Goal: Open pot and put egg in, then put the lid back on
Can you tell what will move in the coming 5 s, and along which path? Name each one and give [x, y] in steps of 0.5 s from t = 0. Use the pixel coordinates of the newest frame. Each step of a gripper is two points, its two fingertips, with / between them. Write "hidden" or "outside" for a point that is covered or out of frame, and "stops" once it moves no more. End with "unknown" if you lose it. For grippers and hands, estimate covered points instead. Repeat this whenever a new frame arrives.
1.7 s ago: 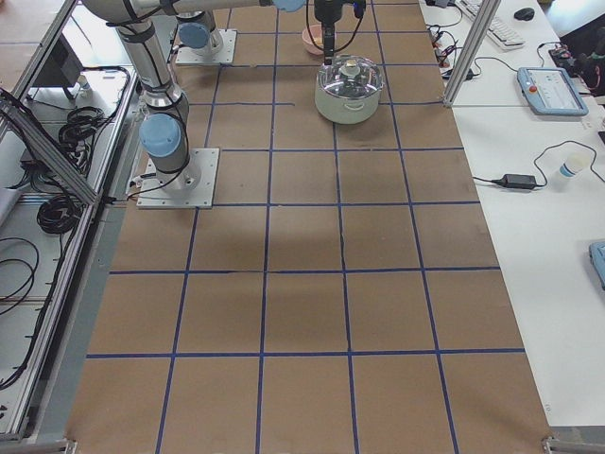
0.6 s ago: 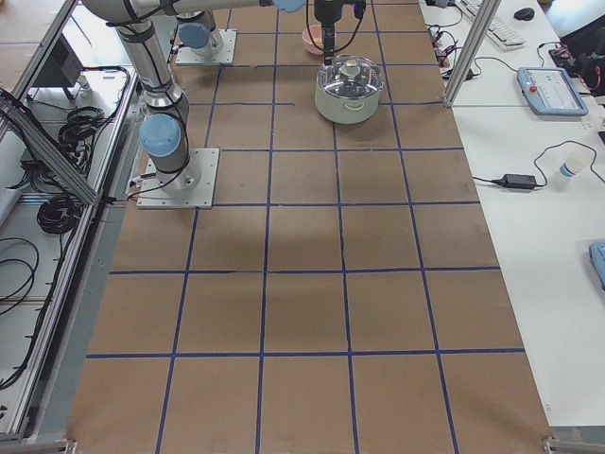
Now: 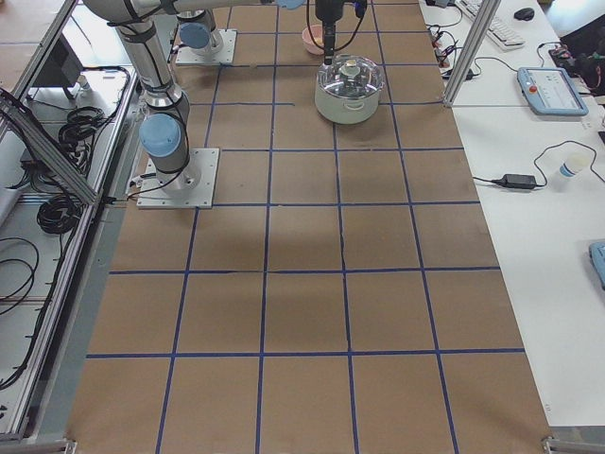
glass pot lid: [350, 76] [350, 76] [350, 76] [350, 76] [350, 76] [350, 75] [351, 74] [347, 59] [334, 62] [321, 72] [321, 72]
robot's left gripper: outside outside/[327, 4] [330, 3]/[334, 15] [328, 13]/[333, 24] [322, 23]/[327, 34] [319, 23]/[324, 34] [319, 25]/[323, 36] [319, 28]/[322, 40] [318, 31]/[321, 43] stops
robot's right gripper: [328, 46]/[328, 64] [345, 35]/[345, 54] [356, 37]/[358, 54] [350, 54]/[352, 69] [351, 60]/[351, 75] [353, 65]/[353, 74] [354, 62]/[355, 71] [352, 40]/[353, 49] [336, 50]/[335, 59] [327, 55]/[328, 66] [326, 56]/[327, 66]

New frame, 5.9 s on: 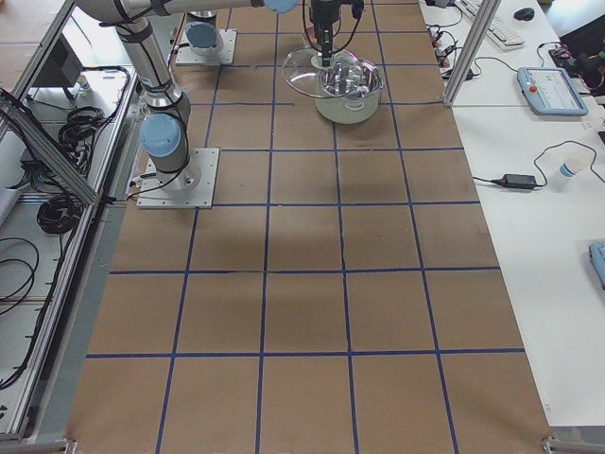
robot's left gripper: [317, 40]/[320, 51] [317, 42]/[320, 51] [319, 43]/[320, 50] [318, 44]/[319, 50] [321, 40]/[322, 46] [326, 29]/[328, 34] [336, 22]/[338, 28] [342, 29]/[344, 35] [346, 47]/[347, 54] [348, 61]/[349, 68] [349, 68]/[350, 75]

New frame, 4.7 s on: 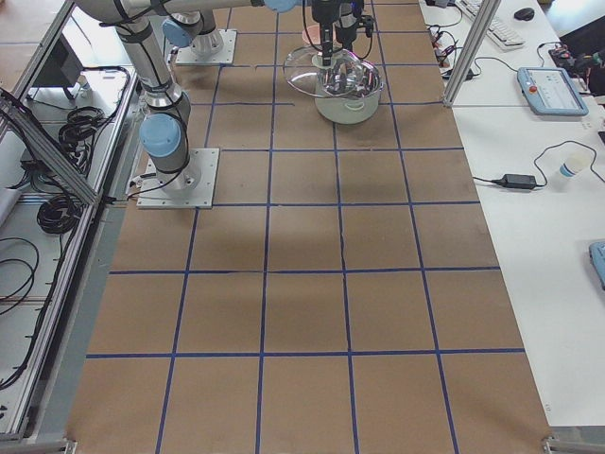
glass pot lid: [320, 72] [320, 72] [320, 72] [328, 70] [338, 67] [347, 63] [349, 66] [350, 69] [349, 72] stops
robot's left gripper: [349, 64]/[350, 72] [349, 69]/[350, 76] [352, 50]/[355, 62] [343, 5]/[347, 17] outside outside stops
robot's right gripper: [326, 55]/[327, 65] [326, 55]/[327, 65] [326, 56]/[327, 65] [328, 55]/[329, 65] [341, 52]/[343, 62] [350, 49]/[350, 58] [352, 53]/[352, 61] [352, 56]/[353, 64] [351, 60]/[352, 69] stops

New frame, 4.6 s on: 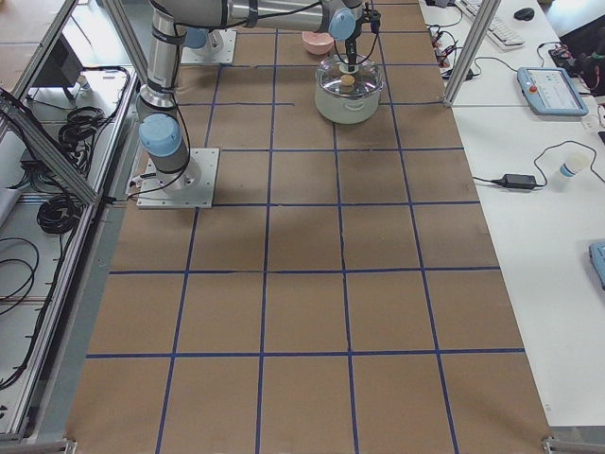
robot's right gripper: [351, 63]/[352, 72] [351, 63]/[352, 72] [351, 64]/[352, 72] [351, 65]/[352, 73] [352, 65]/[353, 73] [353, 64]/[355, 72] [353, 65]/[355, 73] [353, 65]/[354, 73] [352, 65]/[354, 73] [350, 64]/[352, 76] [350, 46]/[352, 62]

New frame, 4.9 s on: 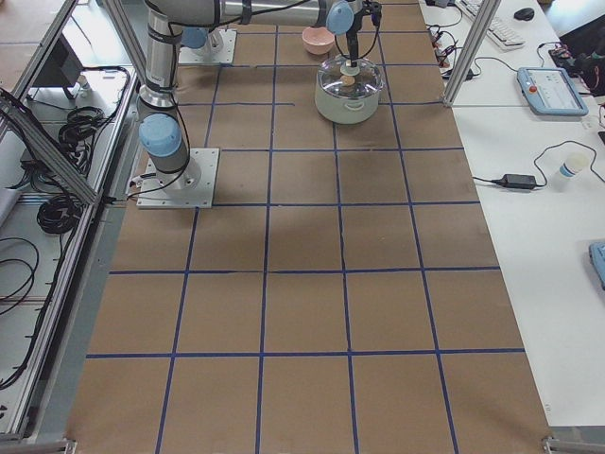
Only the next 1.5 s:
robot's right gripper: [352, 52]/[354, 67] [338, 37]/[338, 54] [324, 42]/[322, 60] [324, 43]/[323, 61]

